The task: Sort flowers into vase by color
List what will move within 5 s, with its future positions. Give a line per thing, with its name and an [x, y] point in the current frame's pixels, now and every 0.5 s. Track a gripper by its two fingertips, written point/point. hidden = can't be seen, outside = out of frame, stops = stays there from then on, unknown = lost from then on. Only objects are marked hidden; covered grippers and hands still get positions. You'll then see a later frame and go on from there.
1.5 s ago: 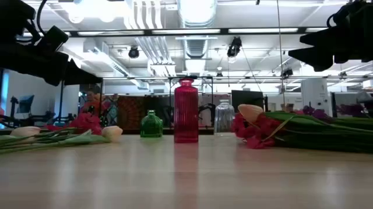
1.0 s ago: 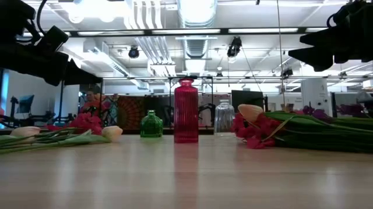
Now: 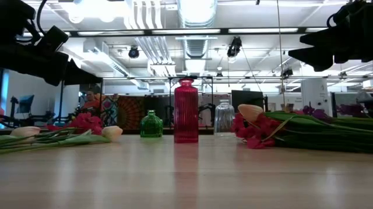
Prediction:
robot's left gripper: [98, 80]/[100, 81] [98, 80]/[100, 81] [98, 80]/[100, 81] [101, 72]/[103, 62] [102, 61]/[104, 50] [102, 65]/[104, 54] [96, 64]/[99, 53] [76, 71]/[84, 60] [72, 90]/[82, 85] [65, 109]/[76, 108] [67, 126]/[77, 130]
robot's right gripper: [300, 48]/[290, 59] [300, 48]/[290, 59] [300, 48]/[290, 59] [300, 46]/[290, 60] [299, 34]/[289, 54] [299, 34]/[289, 53] [296, 32]/[289, 52] [296, 32]/[289, 52] [296, 33]/[288, 54] [300, 31]/[289, 54] [300, 34]/[289, 56]

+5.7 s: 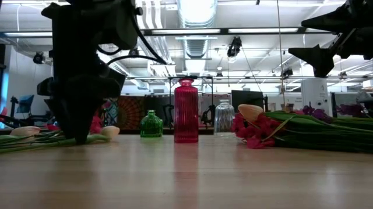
peach tulip: [69, 140] [68, 140] [72, 140] [79, 134] [85, 80] [144, 17] [173, 6] [181, 10] [182, 13] [182, 15] [183, 17]
robot's left gripper: [70, 139]/[79, 143] [71, 144]/[77, 147] [74, 145]/[74, 145] [85, 132]/[85, 132] [111, 73]/[111, 73] outside outside outside outside outside outside

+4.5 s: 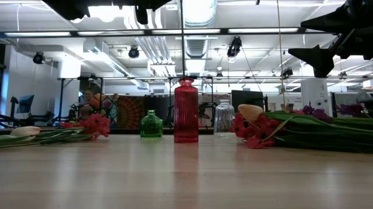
peach tulip: [182, 15] [183, 17] [184, 19] [189, 35] [195, 55] stops
robot's left gripper: outside outside outside outside [179, 5]/outside [152, 8]/outside [132, 43]/[134, 32] [128, 50]/[129, 41] stops
robot's right gripper: [299, 35]/[289, 57] [299, 35]/[289, 57] [299, 35]/[289, 57] [299, 35]/[289, 57] [299, 35]/[289, 57] [298, 40]/[289, 65] [288, 55]/[290, 74] [304, 67]/[313, 85] [343, 68]/[349, 79] [343, 94]/[353, 98] [343, 114]/[348, 111]

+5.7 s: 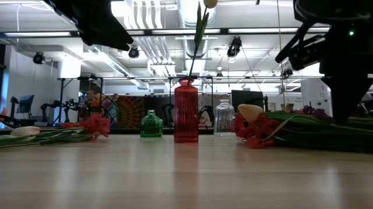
purple flower bunch: [339, 121] [338, 122] [335, 122] [328, 117] [321, 104] [315, 87] [309, 68] [308, 71] [306, 101] [304, 118] [304, 118]
robot's left gripper: [129, 48]/[131, 42] [129, 48]/[131, 42] [129, 48]/[131, 42] [129, 48]/[131, 42] [130, 47]/[132, 41] [130, 47]/[132, 41] [130, 47]/[132, 41] [130, 47]/[132, 41] [131, 45]/[134, 39] [138, 34]/[140, 27] [138, 34]/[140, 26]
robot's right gripper: [339, 121]/[340, 115] [337, 133]/[339, 127] [333, 130]/[336, 127] [335, 127]/[336, 126] [328, 102]/[329, 102] [314, 78]/[315, 78] [300, 54]/[300, 55] [301, 58]/[302, 59] [302, 64]/[309, 70] outside outside

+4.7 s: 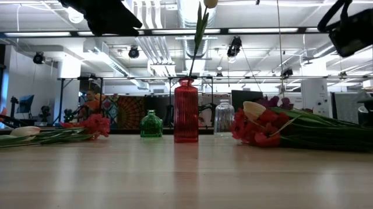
purple flower bunch: [304, 118] [304, 118] [302, 120] [299, 120] [296, 120] [297, 120] [297, 120] [295, 122] [292, 124] [286, 124] [280, 124]
robot's right gripper: outside outside outside outside outside outside outside outside outside [362, 101]/[362, 101] [364, 99]/[364, 99]

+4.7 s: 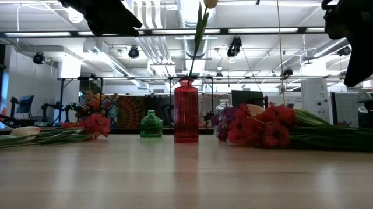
purple flower bunch: [280, 124] [280, 124] [280, 124] [280, 124] [281, 124] [282, 97] [280, 50] [284, 13] hidden hidden hidden
robot's left gripper: [138, 34]/[140, 26] [138, 34]/[140, 26] [138, 33]/[140, 27] [138, 33]/[140, 27] [138, 33]/[140, 27] [138, 33]/[140, 27] [139, 33]/[140, 26] [139, 33]/[140, 26] outside outside outside
robot's right gripper: [350, 83]/[350, 83] outside outside [362, 139]/[357, 136] [363, 146]/[362, 146] [359, 109]/[359, 109] [338, 70]/[338, 70] [317, 24]/[317, 24] [307, 9]/[307, 9] outside outside

